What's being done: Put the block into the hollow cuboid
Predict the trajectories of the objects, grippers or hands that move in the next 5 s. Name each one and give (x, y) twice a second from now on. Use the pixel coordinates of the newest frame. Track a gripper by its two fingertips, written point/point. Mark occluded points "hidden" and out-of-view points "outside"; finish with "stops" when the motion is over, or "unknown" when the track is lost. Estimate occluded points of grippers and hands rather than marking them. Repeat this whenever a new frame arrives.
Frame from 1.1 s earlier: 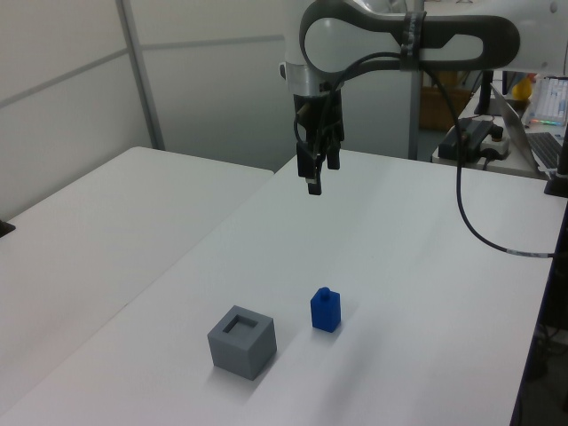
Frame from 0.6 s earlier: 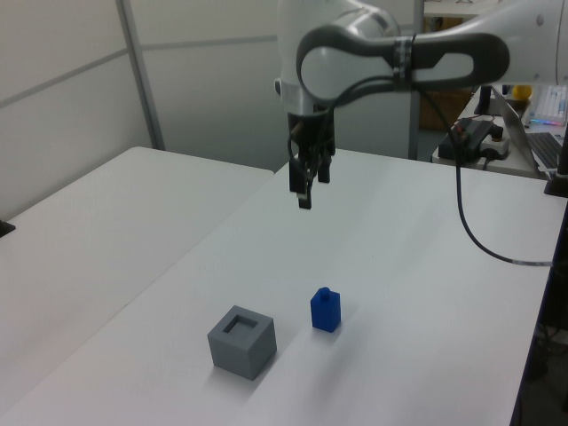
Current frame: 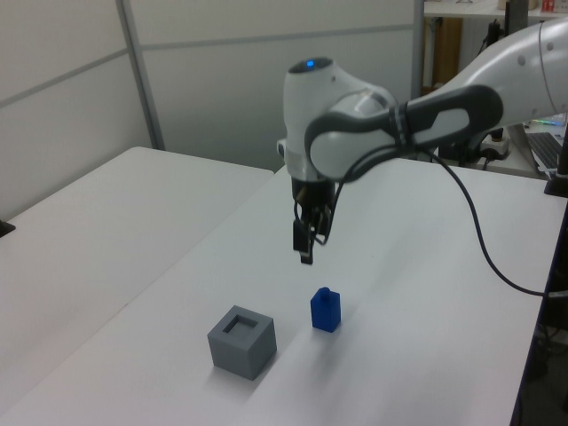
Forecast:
blue block: (326, 311) (326, 311) (326, 310) (324, 306) (304, 300) (272, 294) (253, 297) (244, 311) (239, 318) (241, 322) (241, 325)
gripper: (323, 237)/(307, 263) (332, 270)/(318, 297) (335, 280)/(323, 308) (336, 295)/(330, 312) (313, 271)/(305, 286) (282, 273)/(270, 288) (266, 279)/(251, 294) (257, 298)/(242, 313) (252, 303)/(237, 318) (250, 307)/(236, 323) (253, 293)/(226, 321)

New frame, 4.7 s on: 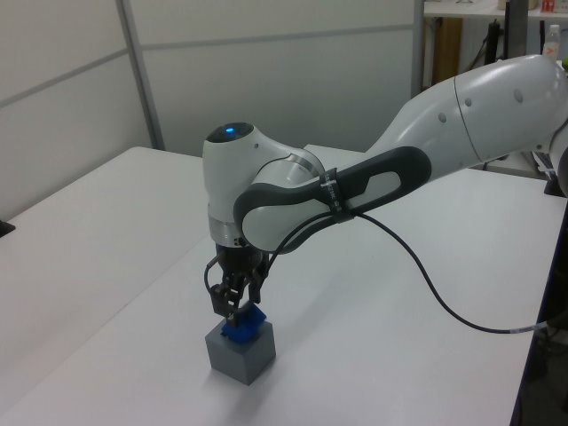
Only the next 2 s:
gripper: (253, 303)/(233, 324) (252, 284)/(223, 311) (274, 251)/(246, 276) (298, 216)/(269, 238) (301, 218)/(275, 241)

